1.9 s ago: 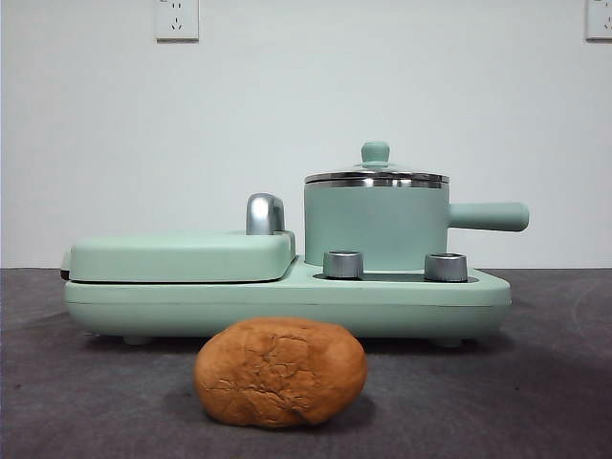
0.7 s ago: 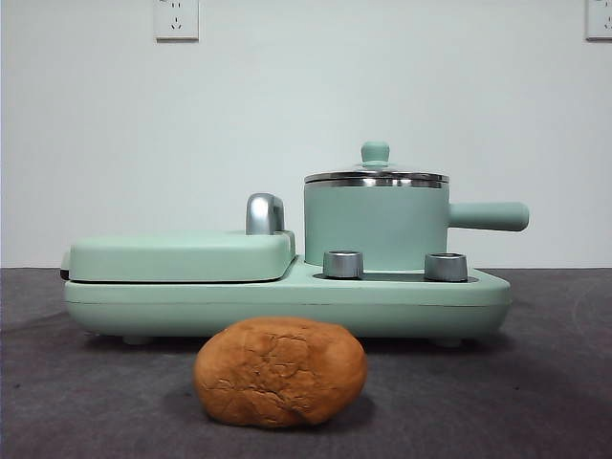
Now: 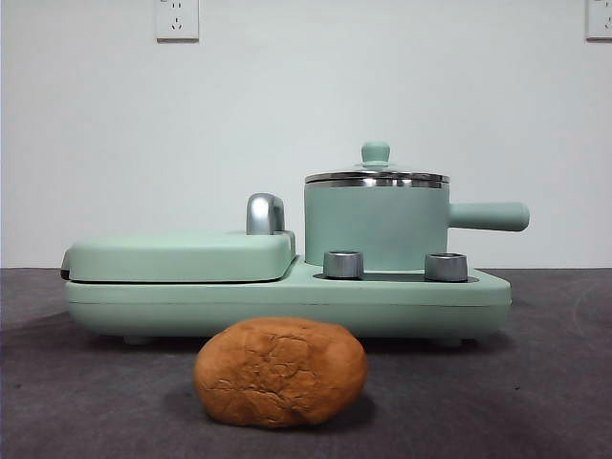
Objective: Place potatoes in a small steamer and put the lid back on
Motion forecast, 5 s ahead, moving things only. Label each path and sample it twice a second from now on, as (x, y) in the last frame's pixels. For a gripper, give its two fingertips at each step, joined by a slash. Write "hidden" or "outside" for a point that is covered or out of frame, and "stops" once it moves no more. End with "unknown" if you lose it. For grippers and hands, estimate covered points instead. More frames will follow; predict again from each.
glass lid with green knob: (377, 167) (377, 167) (377, 167) (377, 167) (377, 167) (377, 167) (377, 167) (377, 167) (377, 167) (376, 167) (372, 136)
left gripper: outside (52, 6)/(49, 12) (81, 4)/(76, 11) (115, 0)/(103, 6) (216, 13)/(190, 26) (311, 64)/(284, 75) (375, 110)/(348, 119) (393, 145)/(369, 152) (395, 152)/(371, 158) (394, 153)/(375, 158) (389, 118)/(373, 122)
right gripper: outside (575, 12)/(581, 22) (583, 48)/(591, 57) (579, 46)/(587, 55) (575, 40)/(588, 49) (572, 33)/(603, 40) (564, 15)/(597, 25) stops

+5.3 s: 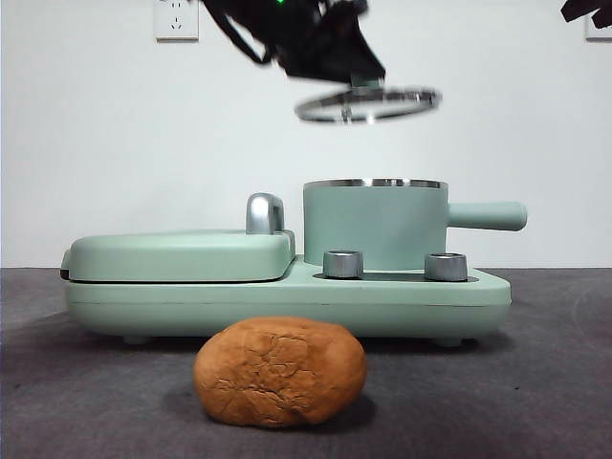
glass lid with green knob: (367, 99) (303, 60) (230, 2) (123, 0) (53, 26) (49, 24) stops
brown potato: (280, 372) (280, 372) (280, 372) (280, 372) (280, 372) (280, 372) (280, 372) (330, 314) (404, 166) (406, 85) (370, 116)
left gripper: (384, 75)/(369, 79) (324, 32)/(308, 37) outside outside outside outside outside outside outside outside outside
right gripper: (564, 15)/(596, 24) (558, 21)/(588, 31) (529, 25)/(557, 35) (473, 60)/(498, 73) (366, 159)/(396, 165) (297, 268)/(320, 262) (285, 348)/(311, 328) (344, 329)/(378, 311) (412, 175)/(458, 180) (405, 86)/(454, 100) (366, 119)/(409, 124)

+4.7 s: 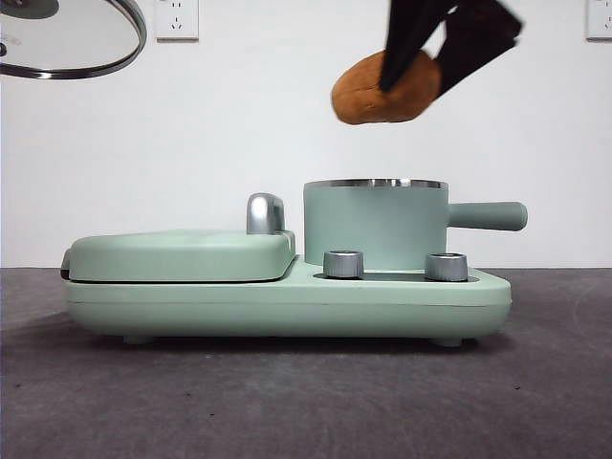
glass lid with green knob: (47, 25) (44, 27) (44, 27) (44, 27) (44, 27) (44, 27) (70, 25) (150, 39) (259, 86) (320, 114) (366, 140)
brown potato: (386, 87) (366, 136) (375, 192) hidden hidden hidden hidden hidden hidden hidden hidden
left gripper: outside outside outside outside outside outside outside (196, 0)/(176, 9) (279, 51)/(261, 59) (338, 86)/(322, 93) (382, 118)/(367, 123)
right gripper: (383, 88)/(430, 99) (362, 140)/(401, 142) (368, 197)/(397, 194) (364, 209)/(400, 208) (400, 38)/(441, 54) outside (609, 3)/(610, 11) (597, 8)/(610, 18) (601, 14)/(610, 23) stops

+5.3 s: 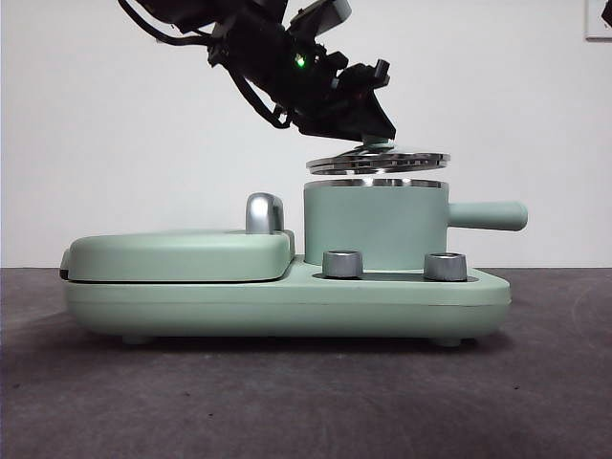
left gripper: (394, 135)/(379, 140) (394, 148)/(378, 152) (393, 152)/(377, 156) (392, 153)/(377, 156) (393, 155)/(372, 158) (387, 134)/(359, 141) (334, 75)/(304, 84) (256, 1)/(224, 10) outside outside (40, 0)/(35, 16)

